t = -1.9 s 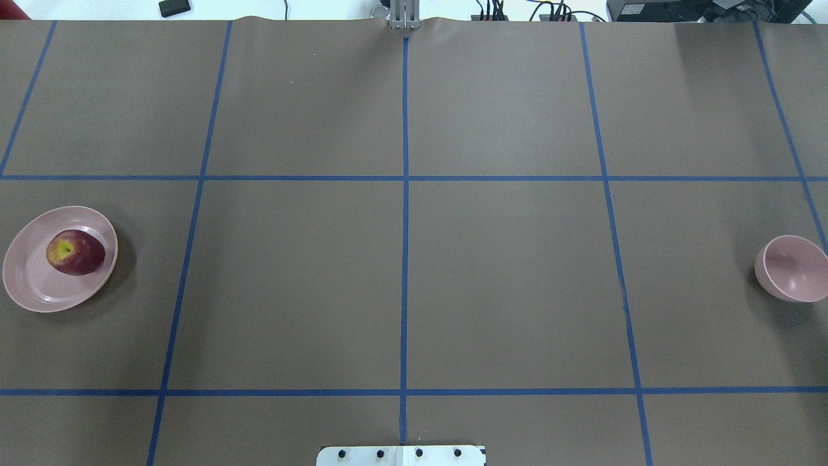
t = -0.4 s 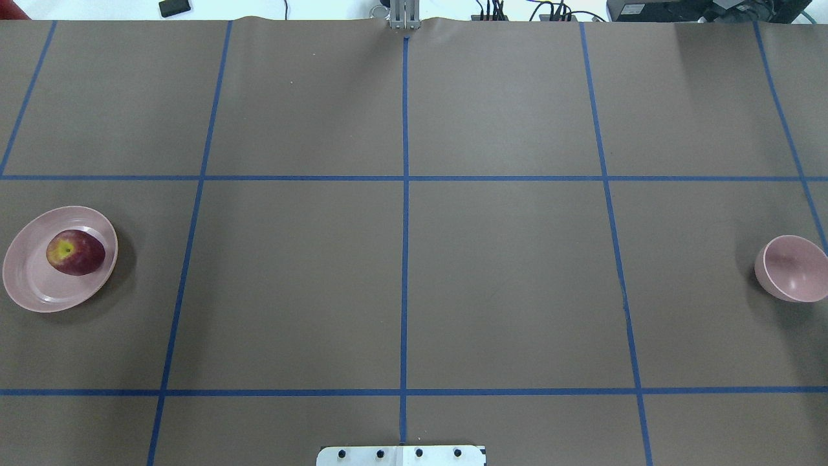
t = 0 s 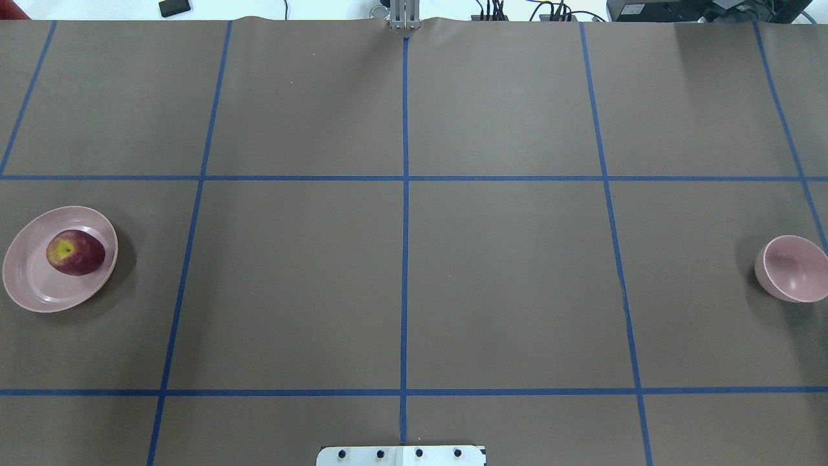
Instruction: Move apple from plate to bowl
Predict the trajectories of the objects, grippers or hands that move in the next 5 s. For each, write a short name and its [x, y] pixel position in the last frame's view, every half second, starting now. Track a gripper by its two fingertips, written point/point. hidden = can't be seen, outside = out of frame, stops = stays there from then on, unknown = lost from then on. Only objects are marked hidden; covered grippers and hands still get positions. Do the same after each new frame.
pink bowl: [793, 268] [793, 268] [793, 268] [793, 268] [786, 263] [759, 223] [601, 164] [458, 152] [410, 163] [399, 172] [400, 170]
robot's right gripper: outside outside [812, 259]/outside [807, 272]/outside [812, 266]/[814, 265] [785, 222]/[787, 222] [630, 169]/[632, 169] [482, 161]/[484, 162] [434, 173]/[436, 174] [428, 185]/[430, 186] [429, 183]/[431, 184]

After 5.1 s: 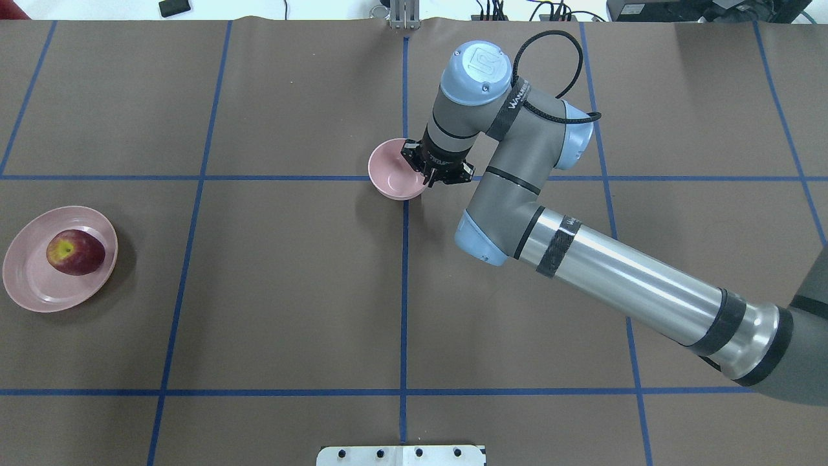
red apple: [75, 252] [75, 252] [75, 252] [75, 252] [75, 252] [75, 252] [75, 252] [75, 252] [75, 253] [63, 233] [122, 187]
robot's left gripper: outside outside outside/[0, 220] outside/[39, 227] [22, 235]/[71, 243] [42, 242]/[91, 251] [53, 242]/[101, 250] [55, 244]/[101, 253] [62, 248]/[100, 255] [34, 230]/[72, 229] [105, 184]/[145, 180]
robot's right gripper: [430, 182]/[431, 183] [426, 179]/[439, 184] [454, 152]/[497, 173] [554, 159]/[600, 179] [626, 191]/[672, 204] stops

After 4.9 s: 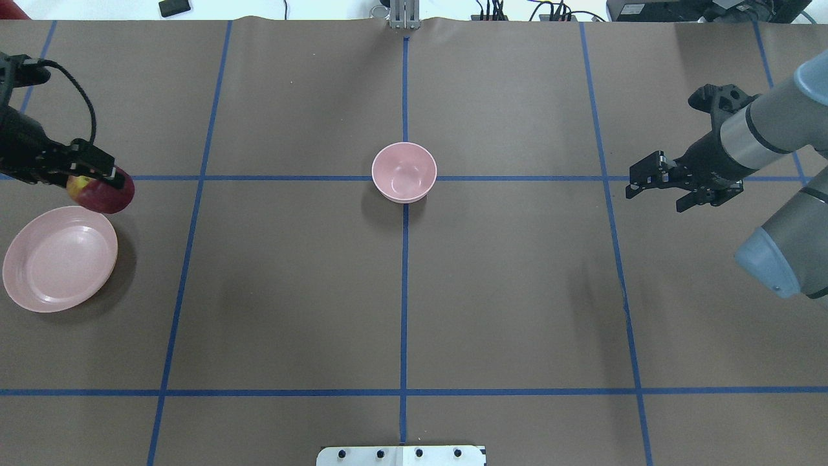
red apple: [101, 189] [283, 168] [407, 151] [411, 159] [413, 168] [412, 172] stops
robot's left gripper: [90, 185]/[129, 182] [262, 171]/[307, 164] [387, 148]/[431, 142] [396, 153]/[435, 147] [394, 169]/[433, 163] [393, 170]/[431, 165] [391, 171]/[428, 165] [388, 170]/[428, 165] [385, 167]/[431, 161] [298, 183]/[350, 179] [115, 176]/[170, 187]
robot's right gripper: [629, 195]/[675, 207] [630, 194]/[677, 205] [632, 194]/[679, 205] [632, 194]/[678, 205] [632, 195]/[679, 206] [633, 197]/[680, 208] [632, 196]/[679, 208] [632, 196]/[679, 208] [632, 196]/[679, 208] [647, 194]/[694, 205] [742, 185]/[791, 190]

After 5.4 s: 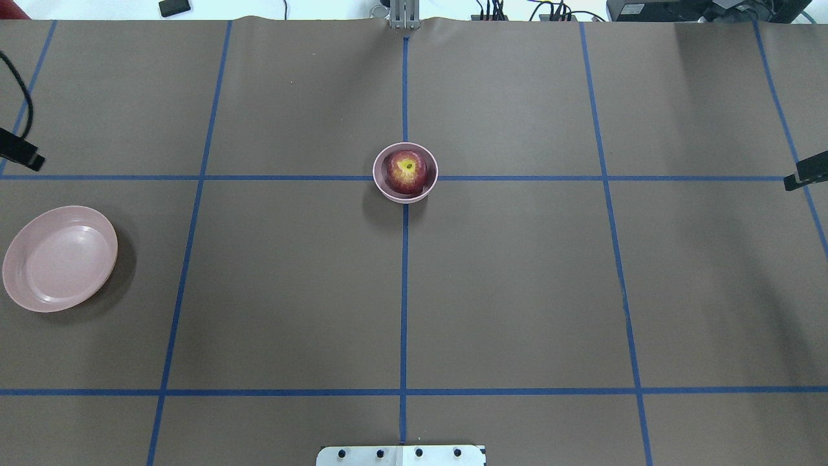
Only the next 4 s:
robot's left gripper: outside/[46, 164] outside outside outside outside outside outside outside outside
robot's right gripper: [787, 186]/outside [810, 196]/outside [820, 200]/outside outside outside outside outside stops

